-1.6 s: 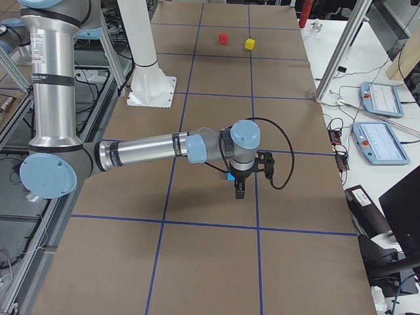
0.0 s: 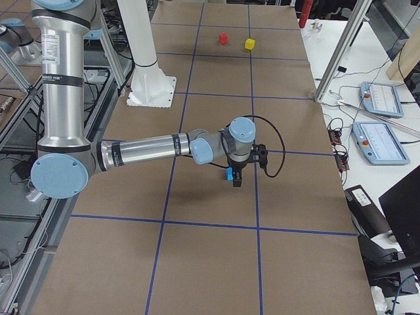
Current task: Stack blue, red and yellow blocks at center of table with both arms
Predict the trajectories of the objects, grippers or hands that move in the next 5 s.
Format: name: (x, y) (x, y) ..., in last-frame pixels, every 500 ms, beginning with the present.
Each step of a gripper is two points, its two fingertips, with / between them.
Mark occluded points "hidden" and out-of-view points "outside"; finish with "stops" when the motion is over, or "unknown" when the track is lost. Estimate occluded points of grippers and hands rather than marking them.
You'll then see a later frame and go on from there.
blue block: (232, 173) (232, 173) (232, 173) (232, 173) (233, 171) (234, 164) (235, 158) (236, 123) (237, 99) (237, 92) (235, 92)
robot's right gripper: (234, 166)/(235, 185) (233, 156)/(233, 174) (235, 156)/(235, 173) (233, 159)/(234, 175) (232, 163)/(234, 179) (231, 167)/(233, 178) (233, 158)/(234, 166) (237, 117)/(237, 125) (238, 92)/(236, 98) (237, 88)/(235, 94) (235, 89)/(234, 95)

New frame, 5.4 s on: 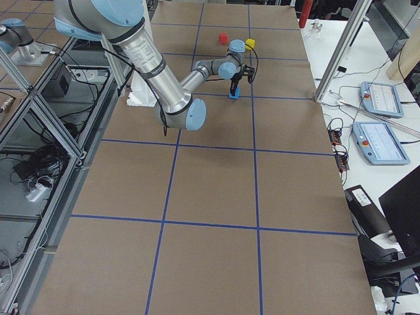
red block: (223, 38) (223, 38) (223, 38) (223, 38) (223, 38) (223, 38) (223, 38) (223, 38) (223, 38) (226, 45) (230, 59)
robot's left gripper: outside outside outside (232, 8)/(229, 15) (227, 21)/(227, 28) (224, 28)/(228, 34) (224, 32)/(227, 37) (221, 34)/(224, 40) (220, 37)/(221, 40) (223, 36)/(224, 39) (230, 51)/(230, 55)
robot's right gripper: (235, 89)/(233, 95) (234, 89)/(233, 95) (234, 86)/(233, 95) (236, 82)/(235, 93) (236, 89)/(235, 101) (236, 92)/(235, 104) (236, 92)/(235, 104) (236, 92)/(235, 104) (236, 92)/(235, 104) (236, 95)/(234, 108) (237, 114)/(236, 127)

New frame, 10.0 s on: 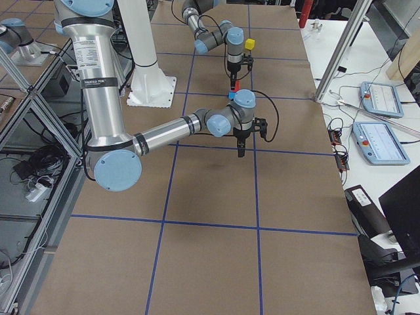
robot's left gripper: (233, 83)/(232, 89) (233, 83)/(232, 89) (233, 83)/(232, 89) (233, 76)/(232, 85) (236, 48)/(234, 56) (252, 31)/(247, 38) (258, 33)/(251, 39) (255, 34)/(249, 40) (255, 36)/(249, 42) (253, 38)/(248, 44) (250, 41)/(244, 47)

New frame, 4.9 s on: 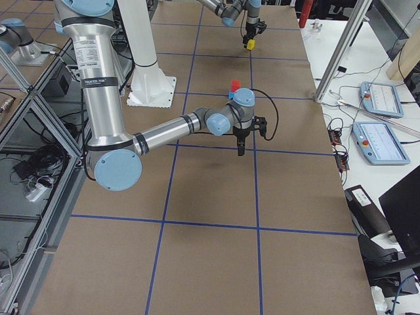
yellow block: (249, 44) (249, 50) (248, 55) (244, 61) (240, 68) (235, 74) (234, 77) stops
robot's left gripper: (250, 41)/(245, 47) (249, 44)/(245, 48) (248, 51)/(247, 54) (241, 66)/(241, 70) (236, 70)/(236, 74) (233, 73)/(232, 79) (233, 75)/(232, 81) stops
robot's right gripper: (239, 140)/(240, 155) (239, 138)/(240, 154) (240, 139)/(241, 154) (242, 145)/(244, 161) (242, 150)/(243, 166) stops

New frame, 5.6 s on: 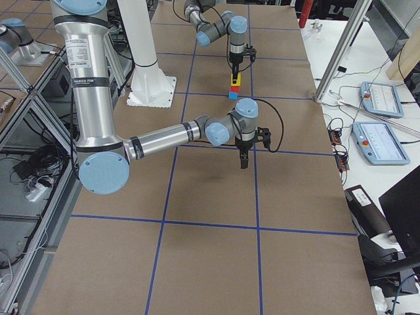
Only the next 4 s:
robot's left gripper: (234, 77)/(234, 83) (234, 77)/(234, 82) (235, 75)/(234, 83) (235, 68)/(234, 77) (232, 43)/(228, 50) (236, 17)/(230, 23) (240, 4)/(235, 10) stops
robot's right gripper: (242, 152)/(243, 167) (242, 152)/(243, 168) (242, 152)/(243, 168) (242, 152)/(243, 168) (243, 151)/(244, 167) (240, 151)/(242, 168) (239, 155)/(241, 175) (237, 166)/(240, 186) (240, 164)/(244, 184)

